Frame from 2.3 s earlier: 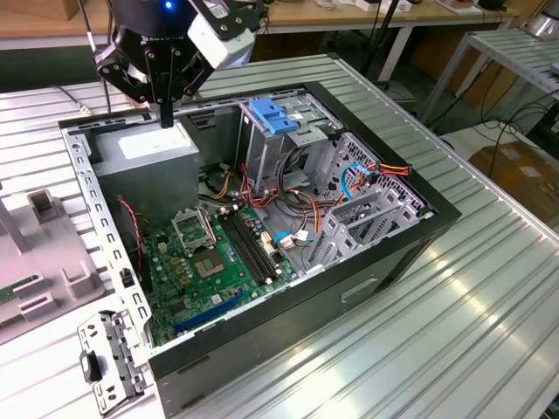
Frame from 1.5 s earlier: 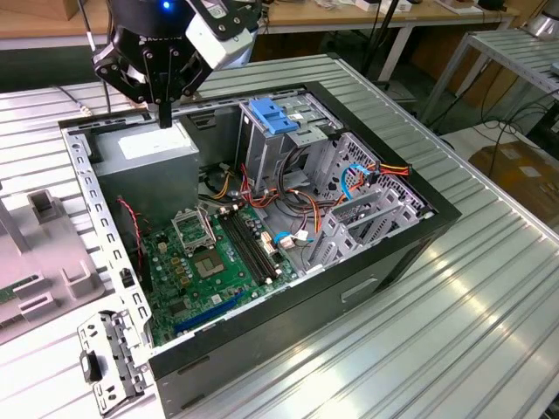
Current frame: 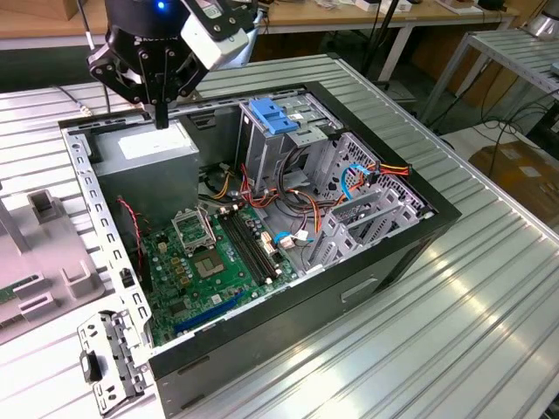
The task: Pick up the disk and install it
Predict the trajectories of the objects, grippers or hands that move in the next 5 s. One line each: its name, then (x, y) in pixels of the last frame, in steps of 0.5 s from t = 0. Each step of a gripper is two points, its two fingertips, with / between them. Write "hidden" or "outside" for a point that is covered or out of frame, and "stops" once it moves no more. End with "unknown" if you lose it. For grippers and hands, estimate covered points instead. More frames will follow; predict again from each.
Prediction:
gripper: (172, 134)/(172, 134) (172, 134)/(171, 134) (171, 134)/(171, 134) (171, 134)/(170, 134) (169, 135)/(169, 135) (168, 135)/(168, 135) (167, 135)/(166, 135) (164, 136)/(164, 136) (163, 136)/(162, 137) stops

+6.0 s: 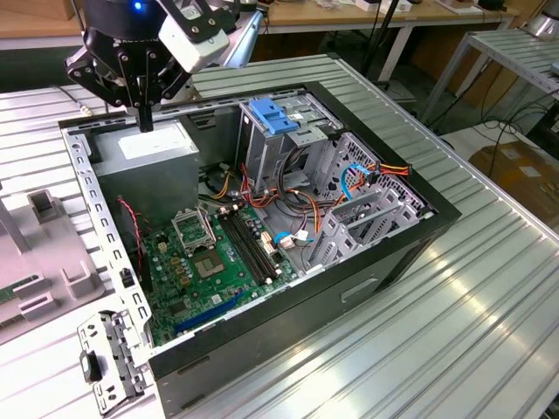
gripper: (158, 138)/(158, 138) (157, 138)/(156, 138) (155, 138)/(155, 138) (154, 139)/(153, 139) (152, 139)/(152, 139) (150, 140)/(150, 140) (148, 140)/(148, 140) (146, 141)/(146, 141) (144, 141)/(143, 142) (140, 142)/(140, 142) (138, 143)/(137, 143)

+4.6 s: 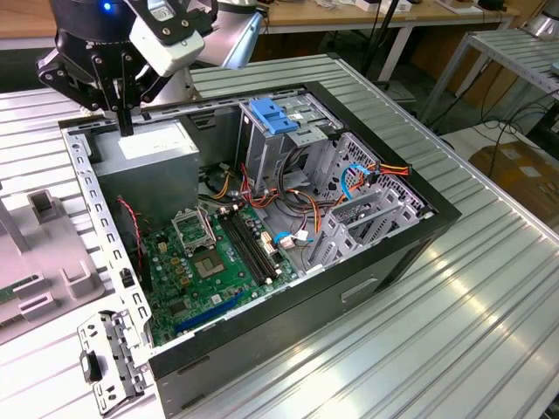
gripper: (140, 142)/(139, 143) (137, 143)/(137, 143) (135, 144)/(134, 144) (129, 145)/(129, 145) (126, 146)/(125, 146) (123, 147)/(123, 147) (119, 148)/(119, 148) (114, 149)/(114, 149) (111, 150)/(111, 150) (108, 151)/(108, 151) (105, 152)/(104, 152)

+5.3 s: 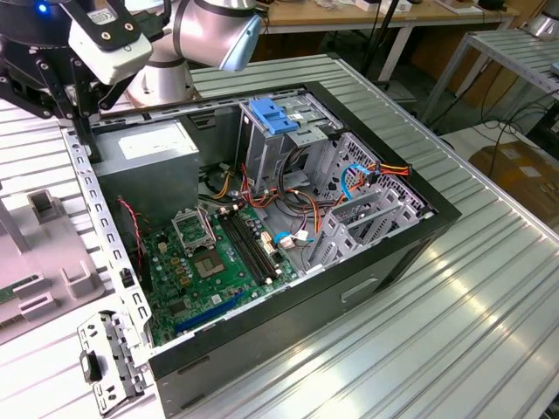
gripper: (103, 152)/(103, 153) (101, 153)/(100, 153) (98, 154)/(97, 154) (95, 155)/(94, 155) (93, 155)/(92, 155) (91, 156)/(90, 156) (89, 156)/(88, 156) (88, 157)/(87, 157) (87, 157)/(86, 157) (85, 157)/(84, 158) (81, 158)/(80, 159)

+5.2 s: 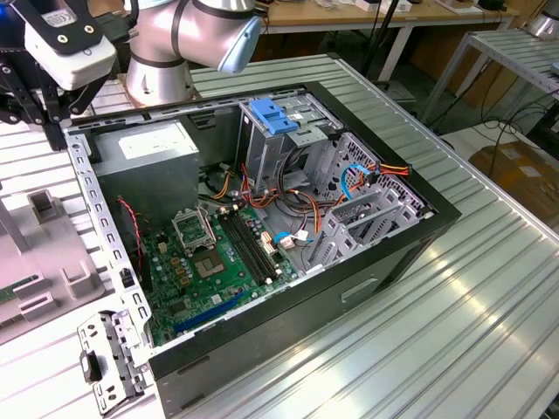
gripper: (79, 159)/(78, 159) (75, 160)/(75, 160) (72, 161)/(71, 161) (69, 162)/(68, 162) (66, 162)/(66, 162) (64, 163)/(63, 163) (61, 164)/(60, 164) (54, 166)/(54, 166) (50, 167)/(49, 167) (44, 169)/(43, 169) (39, 170)/(38, 170)

